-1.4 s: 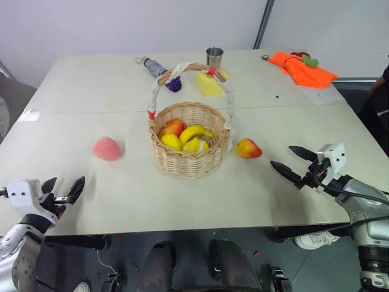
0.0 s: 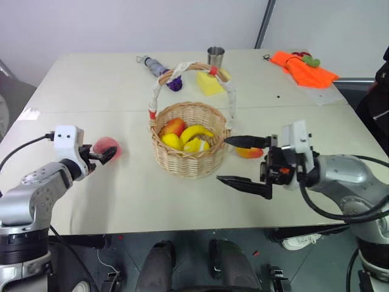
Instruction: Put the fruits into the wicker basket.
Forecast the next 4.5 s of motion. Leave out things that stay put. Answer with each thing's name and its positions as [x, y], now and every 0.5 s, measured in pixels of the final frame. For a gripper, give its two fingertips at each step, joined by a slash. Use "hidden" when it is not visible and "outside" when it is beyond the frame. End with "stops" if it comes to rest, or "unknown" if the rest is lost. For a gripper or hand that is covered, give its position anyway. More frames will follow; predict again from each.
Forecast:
pink peach: [107, 149] [136, 145] [172, 139] [206, 133] [206, 133] [206, 134] [207, 134] [208, 134] [246, 125] [285, 116]
red and yellow pear: [249, 148] [249, 148] [249, 148] [249, 148] [247, 143] [246, 137] [214, 122] [192, 122] [235, 111] [277, 99]
wicker fruit basket: [190, 128] [190, 128] [190, 128] [190, 128] [188, 128] [187, 128] [189, 128] [189, 128] [231, 113] [273, 98]
left gripper: [101, 144]/[117, 147] [124, 134]/[141, 142] [153, 123]/[172, 136] [174, 120]/[192, 140] [159, 125]/[176, 145] [144, 130]/[161, 150] [139, 130]/[156, 150] [140, 131]/[157, 152] [145, 130]/[162, 151] [150, 129]/[167, 149]
right gripper: [224, 141]/[216, 177] [228, 139]/[219, 172] [241, 135]/[229, 161] [253, 134]/[237, 154] [251, 131]/[237, 151] [249, 128]/[236, 148] [225, 115]/[212, 139] [222, 117]/[208, 147] [269, 103]/[258, 121] [316, 89]/[307, 95]

